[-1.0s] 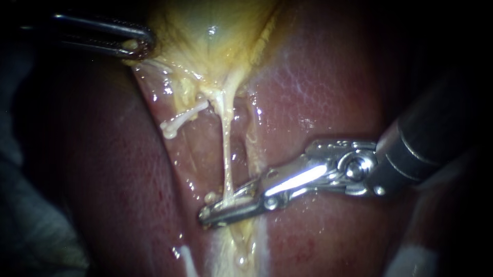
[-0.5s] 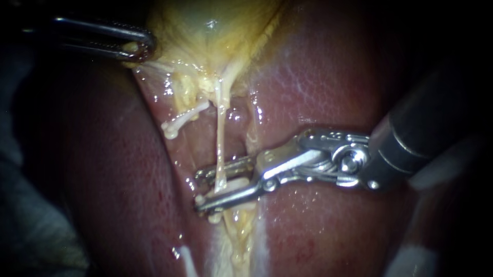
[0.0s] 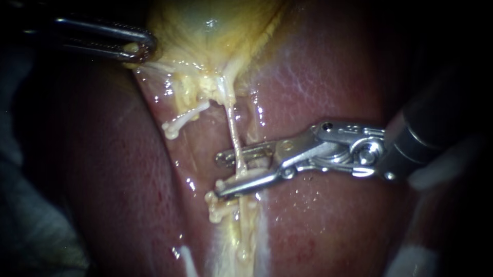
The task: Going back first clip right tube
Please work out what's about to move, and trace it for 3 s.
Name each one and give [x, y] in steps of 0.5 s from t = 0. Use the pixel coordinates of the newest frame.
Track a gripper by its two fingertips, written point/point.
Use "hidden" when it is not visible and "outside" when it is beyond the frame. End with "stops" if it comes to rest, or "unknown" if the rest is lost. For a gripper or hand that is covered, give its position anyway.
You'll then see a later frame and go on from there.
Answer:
white surgical clip: [240, 179] [233, 192] [233, 189] [234, 186] [235, 184] [240, 187] [245, 189]
yellow-green gallbladder: [212, 38] [212, 40] [212, 40] [212, 40] [212, 40] [221, 41] [230, 42]
thin pale tissue tube: [236, 151] [228, 156] [230, 156] [231, 156] [233, 155] [240, 158] [246, 160]
left gripper: [154, 40]/[148, 58] [154, 40]/[148, 58] [153, 40]/[147, 57] [153, 40]/[146, 57] [152, 40]/[146, 57] [169, 49]/[163, 65] [186, 58]/[180, 72]
right gripper: [217, 158]/[216, 194] [216, 185]/[219, 229] [241, 166]/[243, 211] [266, 146]/[267, 194] [290, 126]/[291, 177] [294, 129]/[294, 180] [297, 132]/[297, 183]

